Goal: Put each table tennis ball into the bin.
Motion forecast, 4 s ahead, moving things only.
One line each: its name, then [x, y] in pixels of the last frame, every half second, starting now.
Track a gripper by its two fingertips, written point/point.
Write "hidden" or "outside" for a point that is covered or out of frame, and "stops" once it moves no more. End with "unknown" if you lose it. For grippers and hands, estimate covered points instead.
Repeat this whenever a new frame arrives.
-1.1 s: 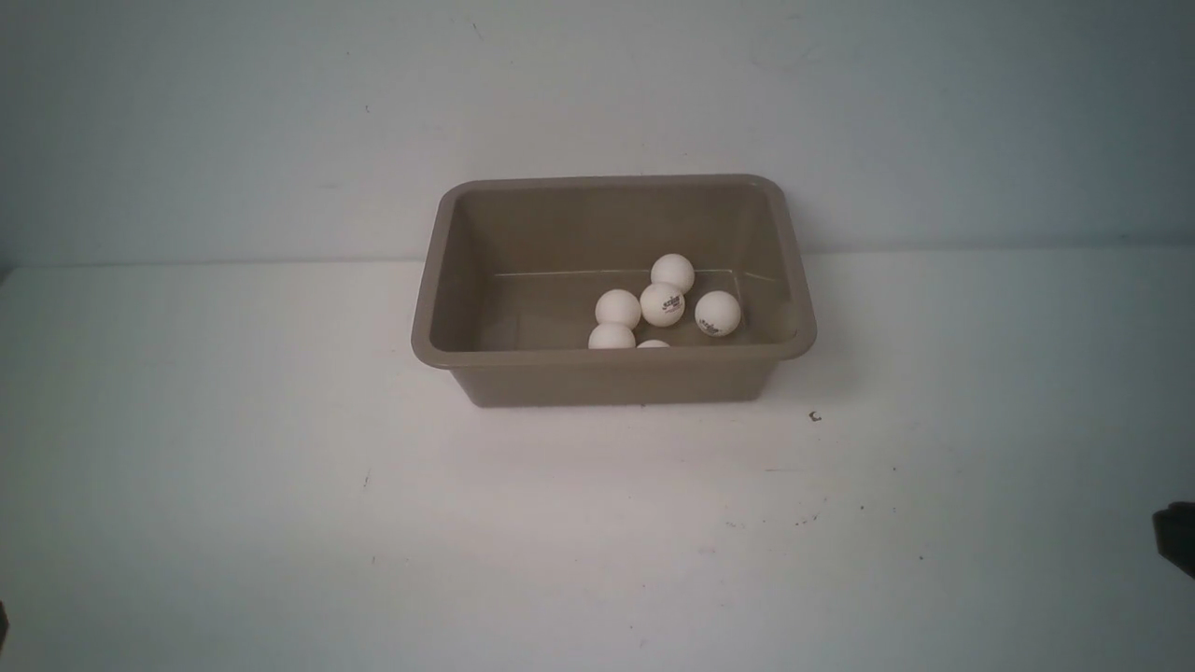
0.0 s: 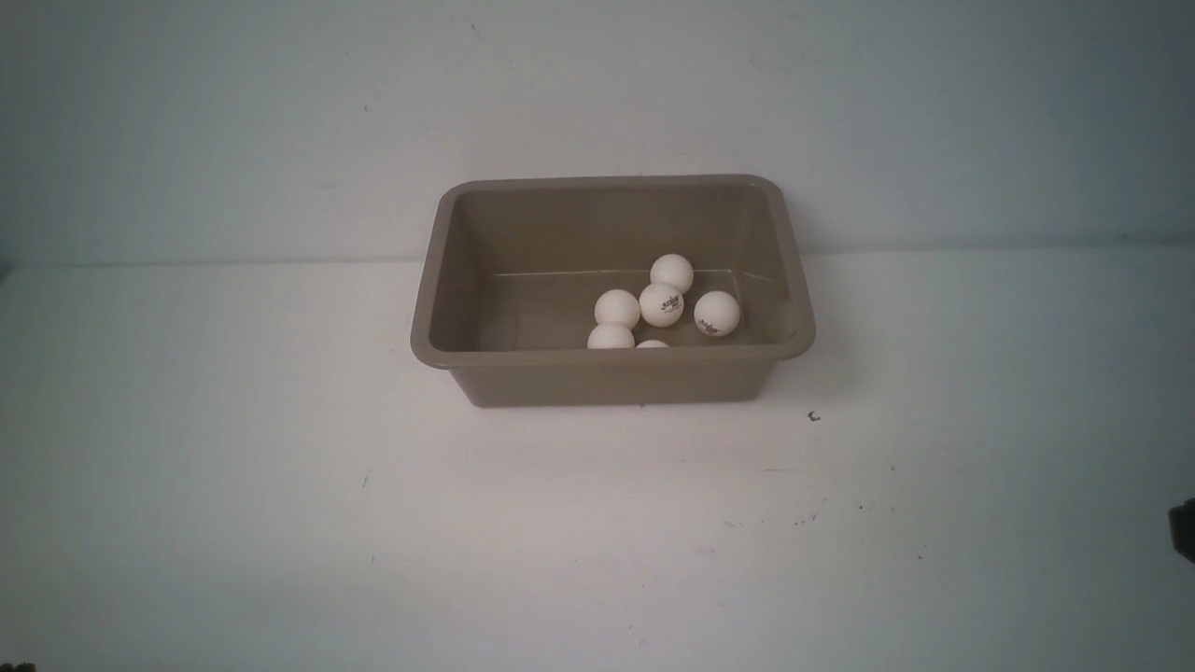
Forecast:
robot's right gripper: [1189, 525]/[1190, 525] outside outside outside stops

